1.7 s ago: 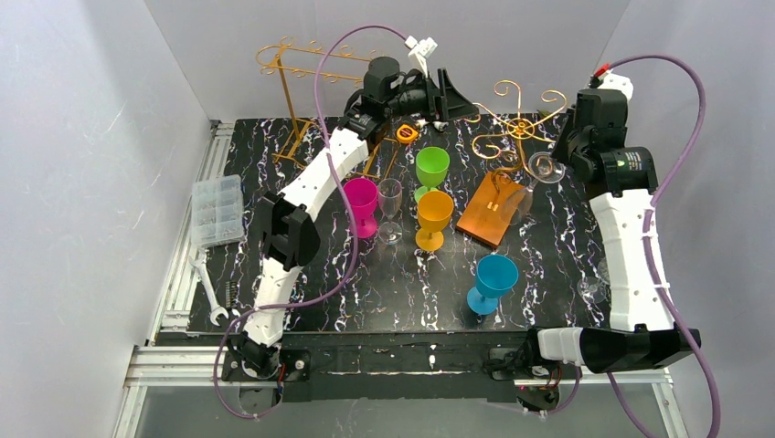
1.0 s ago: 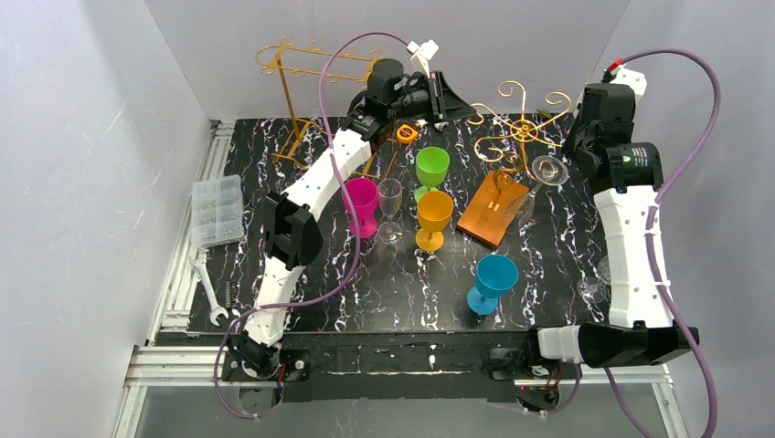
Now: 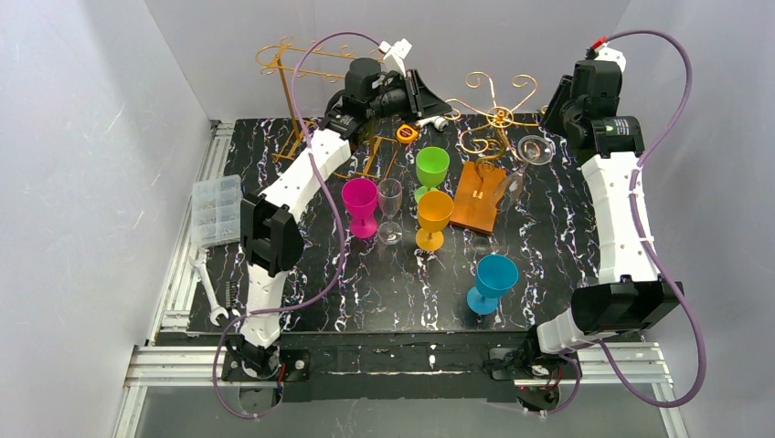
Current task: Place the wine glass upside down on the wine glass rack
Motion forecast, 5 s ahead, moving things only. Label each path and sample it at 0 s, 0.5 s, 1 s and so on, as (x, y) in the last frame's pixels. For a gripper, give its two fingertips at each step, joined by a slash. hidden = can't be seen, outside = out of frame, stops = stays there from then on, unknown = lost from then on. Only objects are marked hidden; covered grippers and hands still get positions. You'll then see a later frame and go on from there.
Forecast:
blue plastic wine glass: (492, 284) (492, 284) (492, 284) (492, 284) (492, 284) (492, 284) (492, 284) (492, 284) (471, 267) (424, 229) (377, 190)
robot's left gripper: (447, 107)/(449, 106) (427, 90)/(446, 89) (400, 137)/(420, 138) (331, 184)/(357, 203) (294, 199)/(324, 223) (298, 200)/(327, 224) (302, 197)/(332, 220) (305, 199)/(335, 220) (316, 203)/(345, 220) (332, 209)/(356, 228) (343, 215)/(363, 231)
robot's right gripper: (549, 116)/(566, 122) (549, 107)/(576, 118) (556, 119)/(589, 132) (519, 201)/(546, 209) (490, 236)/(512, 243) (451, 273)/(471, 273) (450, 266)/(474, 262) (471, 278)/(489, 275) (457, 246)/(457, 246) (421, 216)/(421, 216) (395, 198)/(395, 198)

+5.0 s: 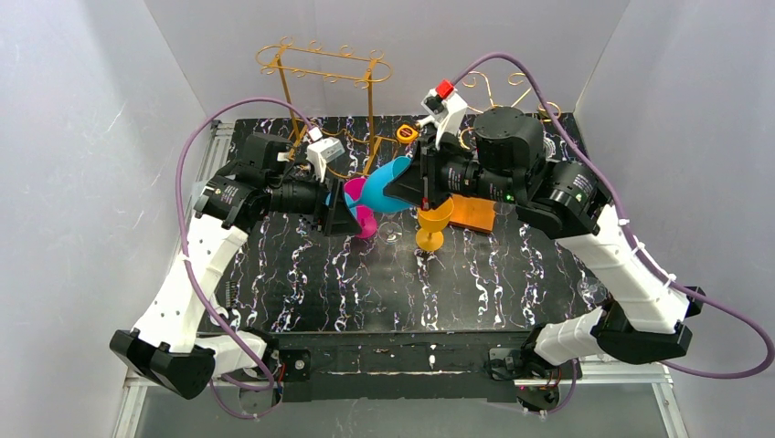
blue plastic wine glass: (377, 190) (369, 206) (357, 211) (346, 215) (351, 216) (416, 209) (481, 201) (497, 196) (481, 185) (486, 168) (482, 165)
robot's left gripper: (350, 223)/(361, 230) (338, 202)/(338, 202) (323, 170)/(323, 170) (323, 164)/(323, 164) (325, 163)/(326, 164) (313, 130)/(336, 176) (319, 147)/(345, 185) (329, 152)/(354, 185) (330, 155)/(354, 187) (331, 160)/(355, 192) (330, 162)/(353, 195)
robot's right gripper: (385, 189)/(385, 189) (380, 224)/(405, 208) (372, 224)/(398, 207) (332, 238)/(352, 222) (328, 243)/(349, 226) (371, 228)/(393, 213) (477, 213)/(508, 208) (461, 218)/(494, 213) (473, 190)/(505, 192) (467, 184)/(496, 185) (461, 183)/(489, 183)

